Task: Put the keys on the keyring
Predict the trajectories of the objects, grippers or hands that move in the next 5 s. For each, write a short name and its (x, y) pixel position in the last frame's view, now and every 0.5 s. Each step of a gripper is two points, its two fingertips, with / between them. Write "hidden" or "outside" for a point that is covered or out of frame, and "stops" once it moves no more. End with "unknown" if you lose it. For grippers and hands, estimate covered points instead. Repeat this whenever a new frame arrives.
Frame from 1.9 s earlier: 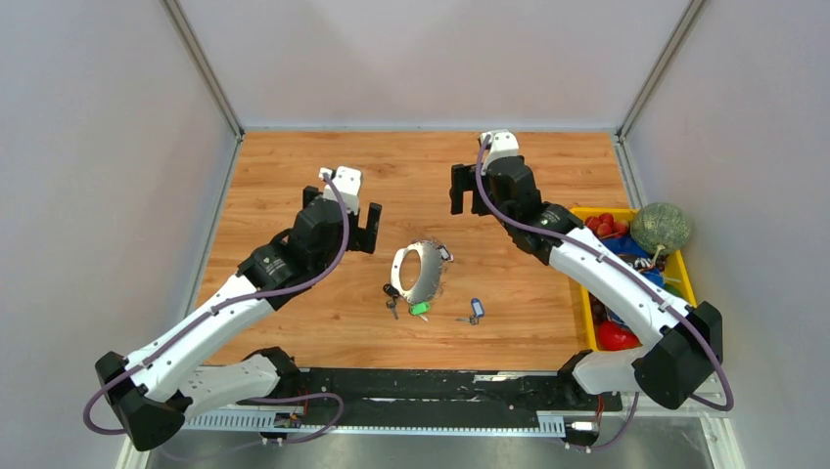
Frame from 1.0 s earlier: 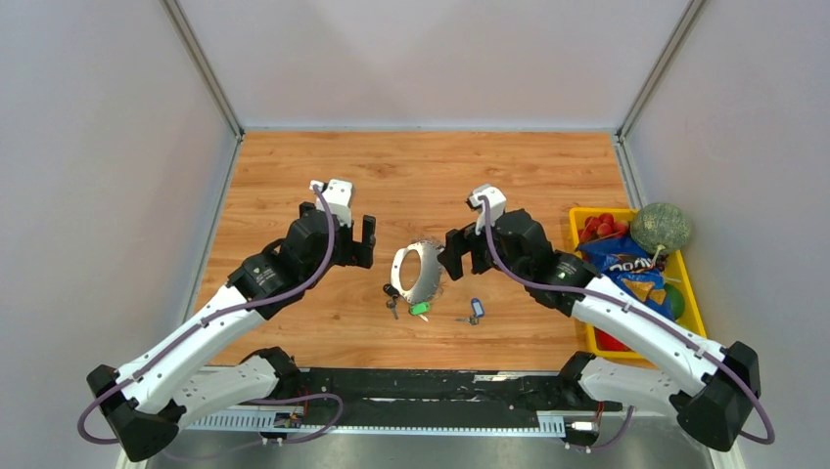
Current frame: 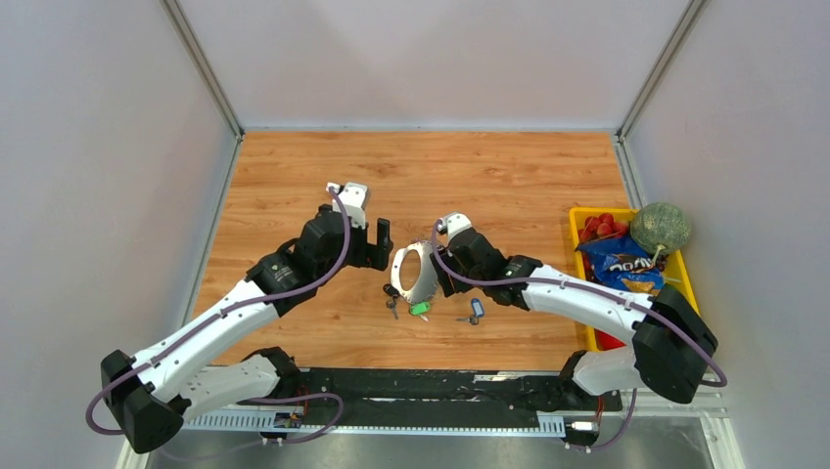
large metal keyring with attached keys: (416, 272) (416, 272) (416, 272) (416, 272) (416, 272) (416, 272) (418, 275) (414, 275) (425, 270) (424, 257) (425, 249)
robot's left gripper: (354, 234)/(390, 243) (361, 232)/(396, 243) (362, 234)/(396, 244) (362, 234)/(396, 244) (361, 234)/(395, 244) (361, 234)/(395, 244) (361, 234)/(395, 244) (361, 232)/(394, 244) (370, 234)/(400, 251) (387, 243)/(410, 265) (374, 240)/(402, 258)
robot's right gripper: (441, 280)/(461, 269) (440, 280)/(449, 275) (436, 285)/(442, 282) (431, 282)/(438, 279) (431, 282)/(437, 280) (434, 280)/(436, 280) (436, 277)/(436, 277) (427, 267)/(427, 267) (428, 251)/(428, 251) (429, 226)/(429, 226) (423, 217)/(423, 217)

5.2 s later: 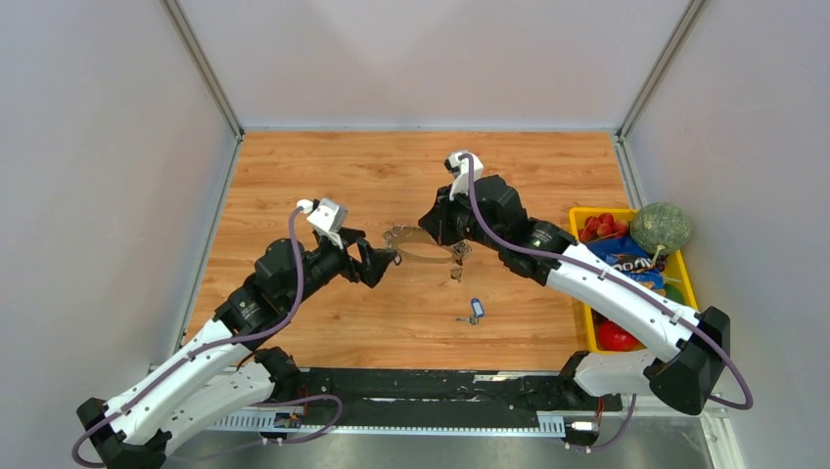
large metal keyring with attached keys: (425, 245) (418, 247) (413, 250) (412, 247) (411, 242) (410, 237) (415, 237) (419, 244) (424, 261) (423, 265) (423, 269)
robot's left gripper: (364, 233)/(395, 250) (369, 230)/(398, 250) (386, 237)/(409, 263) (397, 249)/(405, 258) (399, 253)/(399, 253) (394, 249)/(394, 249) (394, 245)/(394, 245) (398, 257)/(398, 257) (398, 270)/(398, 270) (397, 273)/(397, 273) (395, 280)/(395, 280)
robot's right gripper: (421, 221)/(421, 221) (417, 222)/(417, 222) (415, 221)/(415, 221) (413, 216)/(413, 216) (414, 216)/(414, 216) (422, 222)/(441, 210) (410, 255)/(425, 231) (412, 259)/(422, 238) (408, 263)/(417, 243) (399, 276)/(404, 260) (402, 272)/(407, 257)

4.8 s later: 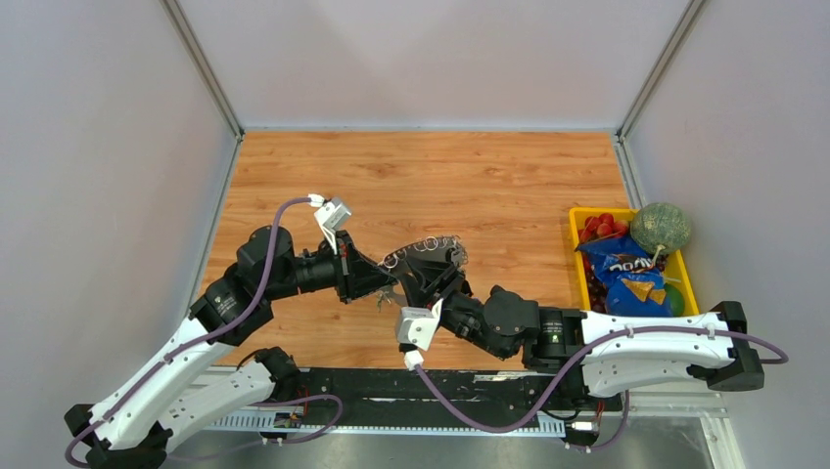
large metal keyring with attached keys: (423, 268) (424, 272) (423, 273) (421, 275) (423, 276) (416, 269) (408, 260) (398, 241) stops
robot's left gripper: (396, 277)/(396, 277) (395, 283)/(395, 283) (394, 285)/(394, 285) (391, 288)/(391, 288) (394, 292)/(394, 292) (392, 292)/(392, 292) (383, 269)/(383, 269) (386, 253)/(386, 253) stops
robot's right gripper: (401, 273)/(405, 258) (400, 271)/(405, 257) (397, 268)/(399, 260) (398, 261)/(399, 259) (402, 259)/(402, 259) (420, 253)/(422, 250) (434, 225)/(453, 207) (422, 220)/(437, 207) (420, 231)/(433, 221) (413, 236)/(425, 228) (406, 231)/(417, 224)

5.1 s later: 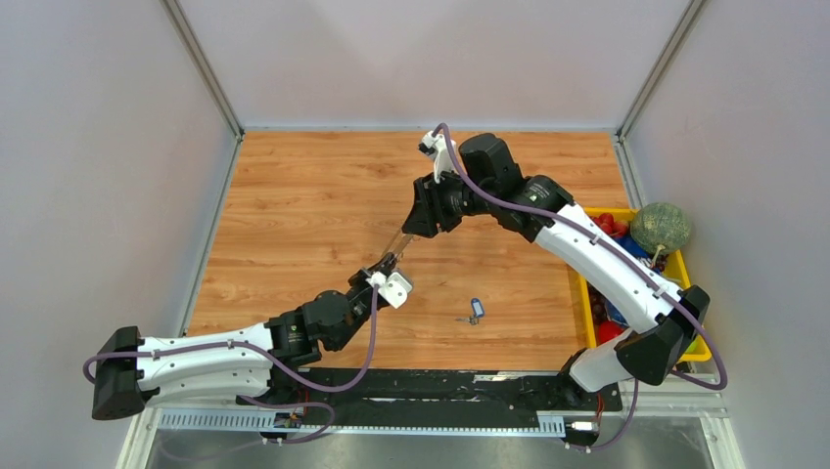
large metal keyring with attached keys: (399, 242) (406, 244) (405, 246) (404, 249) (401, 250) (400, 248) (402, 246) (408, 247) (411, 249) (417, 245) (425, 248)
robot's left gripper: (393, 256)/(393, 256) (396, 259)/(396, 259) (397, 263)/(397, 263) (397, 266)/(397, 266) (395, 265)/(395, 265) (395, 266)/(395, 266) (391, 263)/(391, 263) (397, 263)/(397, 263) (401, 264)/(401, 265) (399, 263)/(399, 264) (403, 270)/(403, 270)
robot's right gripper: (404, 228)/(415, 220) (395, 226)/(406, 219) (397, 238)/(408, 230) (403, 245)/(414, 237) (404, 247)/(412, 242) (408, 245)/(410, 243) (412, 245)/(412, 245) (414, 243)/(414, 243) (411, 241)/(411, 241) (425, 248)/(433, 236) (433, 274)/(439, 249)

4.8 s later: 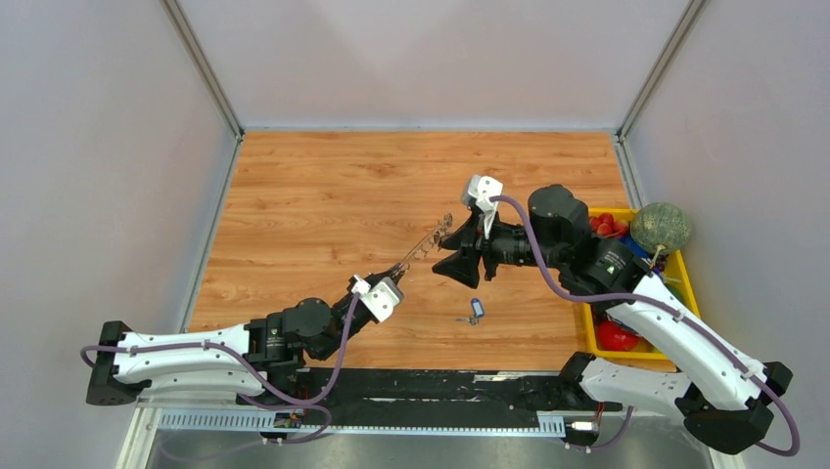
large metal keyring with attached keys: (423, 246) (428, 252) (425, 257) (423, 262) (424, 261) (426, 258) (424, 260) (421, 259) (419, 258) (418, 258) (416, 266)
robot's right gripper: (433, 267)/(441, 246) (427, 285)/(429, 258) (419, 290)/(420, 261) (417, 288)/(419, 260) (419, 289)/(422, 260) (421, 292)/(424, 262) (418, 288)/(422, 259) (416, 285)/(420, 257) (412, 281)/(416, 260) (413, 262)/(413, 262) (411, 259)/(411, 259)

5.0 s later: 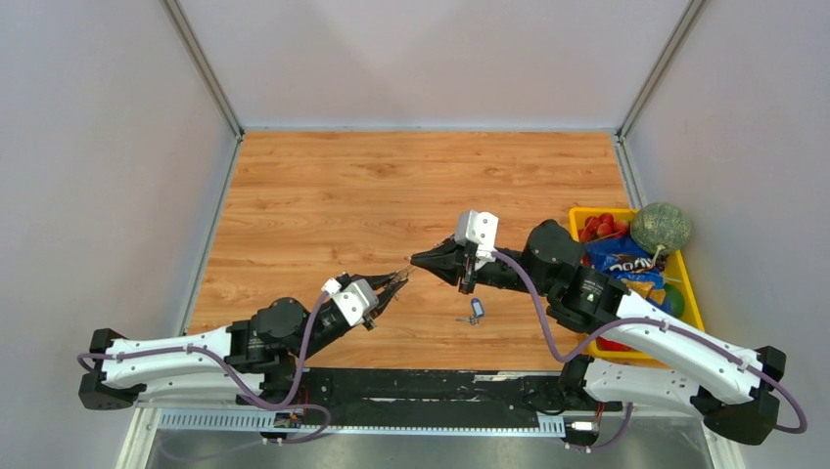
large metal keyring with attached keys: (416, 267) (406, 288) (421, 282) (430, 301) (434, 311) (433, 303) (434, 295) (430, 300) stops
robot's left gripper: (404, 273)/(407, 277) (401, 259)/(413, 276) (399, 256)/(415, 281) (369, 235)/(385, 271) (406, 259)/(416, 284) (413, 277)/(416, 290) (419, 281)/(422, 290) (426, 281)/(430, 293) (424, 279)/(427, 289) (424, 280)/(425, 285) (427, 286)/(427, 286)
robot's right gripper: (411, 260)/(411, 260) (412, 268)/(412, 268) (422, 264)/(422, 264) (436, 274)/(436, 274) (440, 278)/(440, 278) (435, 273)/(435, 273) (432, 271)/(432, 271) (430, 273)/(430, 273) stops

